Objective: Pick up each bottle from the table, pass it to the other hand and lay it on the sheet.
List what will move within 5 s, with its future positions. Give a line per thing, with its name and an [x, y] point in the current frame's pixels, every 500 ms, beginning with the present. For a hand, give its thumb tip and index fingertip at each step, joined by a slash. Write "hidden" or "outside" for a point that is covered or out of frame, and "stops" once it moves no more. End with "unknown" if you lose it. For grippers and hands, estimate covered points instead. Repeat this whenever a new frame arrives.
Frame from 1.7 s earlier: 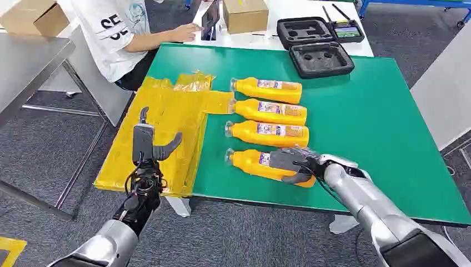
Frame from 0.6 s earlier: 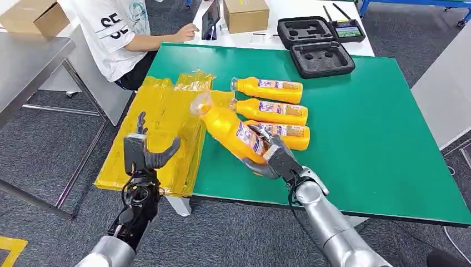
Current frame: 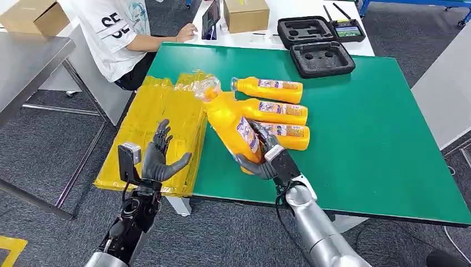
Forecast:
orange detergent bottle: [232, 127] [222, 133] [211, 138] [200, 144] [189, 149] [187, 151] [183, 149] [178, 147] [166, 139] [157, 117] [161, 102]
orange detergent bottle: [269, 134] [269, 134] [269, 134] [269, 134] [269, 134] [269, 134] [269, 134] [269, 134] [269, 134] [269, 134] [271, 148]
left robot hand: [189, 154]/[167, 120] [194, 158]/[174, 123] [199, 161]/[180, 125] [203, 165]/[188, 126] [204, 168]/[195, 124] [200, 165]/[192, 124] [196, 161]/[186, 127] [193, 157]/[179, 130] [182, 147]/[163, 125] [172, 130]/[152, 106] [171, 121]/[157, 92]
right robot hand: [237, 156]/[249, 122] [228, 162]/[238, 127] [220, 167]/[228, 132] [211, 173]/[217, 137] [203, 177]/[206, 141] [200, 178]/[204, 144] [203, 173]/[208, 138] [206, 169]/[213, 132] [231, 161]/[232, 119] [262, 162]/[259, 112] [275, 159]/[283, 110]
human hand on the left: [192, 25]/[197, 30] [192, 25]/[196, 30] [191, 25]/[196, 30] [191, 24]/[195, 30] [191, 24]/[195, 30] [191, 24]/[195, 30] [191, 24]/[195, 30] [191, 24]/[195, 30] [186, 20]/[191, 25] [200, 51]/[206, 58] [235, 126]/[238, 138]

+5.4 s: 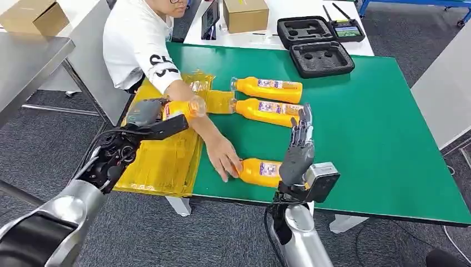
orange detergent bottle: [163, 111] [157, 124] [149, 136] [142, 142] [141, 147] [142, 149] [144, 152] [145, 156] stops
left robot hand: [168, 127]/[168, 100] [164, 140]/[165, 112] [158, 151]/[161, 123] [150, 158]/[156, 130] [147, 163]/[155, 134] [152, 166]/[158, 135] [160, 169]/[163, 136] [168, 166]/[165, 137] [170, 162]/[165, 137] [170, 151]/[166, 125] [171, 129]/[165, 97]
right robot hand: [284, 161]/[301, 109] [285, 162]/[303, 109] [284, 162]/[303, 108] [280, 163]/[297, 108] [277, 164]/[293, 109] [275, 164]/[290, 110] [273, 164]/[286, 110] [271, 164]/[284, 112] [270, 164]/[282, 114] [264, 158]/[281, 117] [252, 146]/[277, 119]
human hand on the left: [240, 159]/[241, 171] [242, 132]/[244, 144] [238, 96]/[242, 108] [202, 47]/[208, 55] [185, 35]/[190, 40] outside outside outside outside outside outside

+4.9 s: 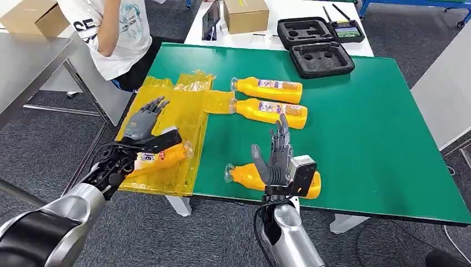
orange detergent bottle: [146, 159] [145, 159] [145, 160] [145, 160] [146, 160] [148, 152] [159, 113] [171, 79] stops
orange detergent bottle: [274, 180] [274, 180] [274, 180] [274, 180] [274, 180] [274, 180] [274, 179] [272, 171] [261, 145] [248, 135] [224, 150]
left robot hand: [171, 133]/[168, 101] [171, 115]/[156, 80] [149, 147]/[133, 122] [152, 144]/[136, 119] [155, 142]/[139, 116] [157, 140]/[141, 114] [157, 139]/[141, 114] [157, 140]/[142, 115] [156, 141]/[148, 115] [172, 146]/[165, 115] [211, 158]/[198, 122]
right robot hand: [255, 145]/[279, 120] [241, 148]/[270, 115] [264, 157]/[269, 112] [268, 171]/[267, 128] [271, 185]/[265, 144] [275, 196]/[265, 157] [280, 197]/[271, 158] [280, 189]/[272, 155] [263, 166]/[267, 130] [243, 158]/[260, 124] [220, 172]/[238, 138]
human hand on the left: outside outside outside outside outside [123, 140]/[118, 156] [135, 101]/[131, 112] [148, 68]/[143, 77] [151, 59]/[149, 68] [181, 65]/[182, 75] [241, 113]/[240, 124]

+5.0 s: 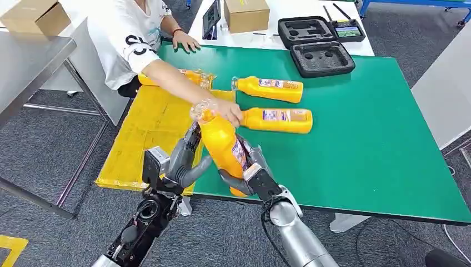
orange detergent bottle: [224, 150] [215, 148] [200, 157] [198, 161] [196, 162] [196, 160] [187, 146] [156, 124] [158, 118] [159, 131] [155, 140]
orange detergent bottle: [273, 119] [267, 172] stops
left robot hand: [211, 158]/[198, 122] [223, 168]/[200, 131] [217, 168]/[202, 120] [211, 167]/[203, 131] [209, 167]/[202, 137] [209, 165]/[202, 135] [204, 150]/[191, 123] [174, 127]/[155, 107] [171, 133]/[174, 98] [169, 145]/[180, 117] [165, 154]/[179, 128]
right robot hand: [220, 172]/[238, 138] [216, 177]/[229, 136] [200, 186]/[214, 148] [197, 188]/[210, 152] [195, 190]/[209, 154] [194, 187]/[209, 151] [197, 175]/[208, 134] [221, 161]/[217, 122] [250, 156]/[247, 110] [271, 155]/[277, 108] [274, 151]/[286, 108]
human hand on the left: [241, 113]/[240, 124] [224, 151]/[223, 164] [225, 151]/[222, 164] outside outside outside outside outside outside outside outside

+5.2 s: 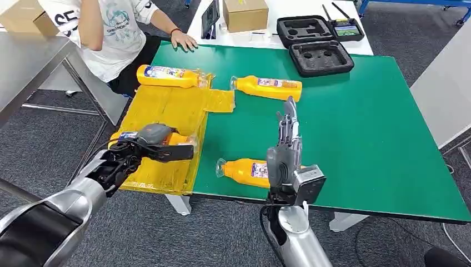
orange detergent bottle: [153, 143] [149, 150] [149, 152] [151, 155] [154, 158] [156, 160] [156, 162] [159, 137] [162, 112] [164, 96] [164, 95]
orange detergent bottle: [268, 89] [268, 89] [268, 89] [268, 89] [268, 89] [268, 89] [268, 89] [268, 89] [268, 89] [268, 95] [269, 109]
left robot hand: [163, 157]/[177, 131] [162, 168]/[174, 138] [162, 169]/[174, 139] [165, 169]/[179, 137] [168, 168]/[184, 134] [173, 154]/[181, 116] [182, 117]/[164, 76] [175, 128]/[160, 92] [168, 139]/[156, 108] [164, 145]/[154, 118] [164, 146]/[155, 118]
right robot hand: [271, 149]/[284, 109] [243, 150]/[278, 108] [237, 147]/[275, 106] [236, 148]/[274, 107] [235, 150]/[273, 107] [231, 154]/[267, 109] [220, 162]/[254, 111] [233, 169]/[253, 122] [246, 175]/[252, 132] [256, 181]/[253, 140] [265, 185]/[258, 146]
human hand on the left: outside outside outside outside outside outside [135, 60]/[132, 72] [139, 69]/[138, 80] [143, 77]/[143, 88] [159, 87]/[159, 98] [193, 101]/[191, 112]

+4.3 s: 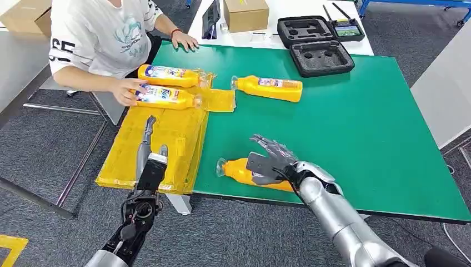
orange detergent bottle: [266, 175] [267, 175] [268, 175] [268, 171] [263, 149] [257, 127] [244, 126] [226, 139] [214, 145] [201, 153] [194, 159]
orange detergent bottle: [268, 89] [269, 103] [269, 118] [270, 130] [269, 133] [268, 137] stops
left robot hand: [164, 145]/[154, 117] [164, 146]/[155, 118] [165, 146]/[155, 119] [164, 146]/[156, 119] [162, 145]/[156, 119] [159, 145]/[156, 119] [175, 150]/[168, 119] [202, 160]/[188, 121] [215, 164]/[194, 123] [212, 161]/[195, 121] [208, 160]/[197, 123]
right robot hand: [253, 179]/[251, 138] [261, 183]/[256, 144] [269, 188]/[261, 150] [274, 187]/[266, 150] [264, 168]/[267, 132] [254, 149]/[268, 113] [240, 149]/[257, 113] [223, 162]/[238, 126] [212, 172]/[226, 132] [199, 180]/[214, 143] [191, 185]/[208, 149]
human hand on the left: [146, 82]/[146, 92] [179, 95]/[178, 106] [213, 109]/[211, 120] [234, 112]/[231, 123] [202, 75]/[201, 84] [170, 38]/[171, 45] outside outside outside outside outside
human hand on the right: [176, 48]/[188, 51] [176, 48]/[188, 51] [176, 48]/[188, 51] [176, 48]/[188, 51] [176, 46]/[187, 50] [176, 45]/[186, 48] [176, 43]/[185, 46] [175, 42]/[183, 43] [176, 41]/[183, 42] outside outside

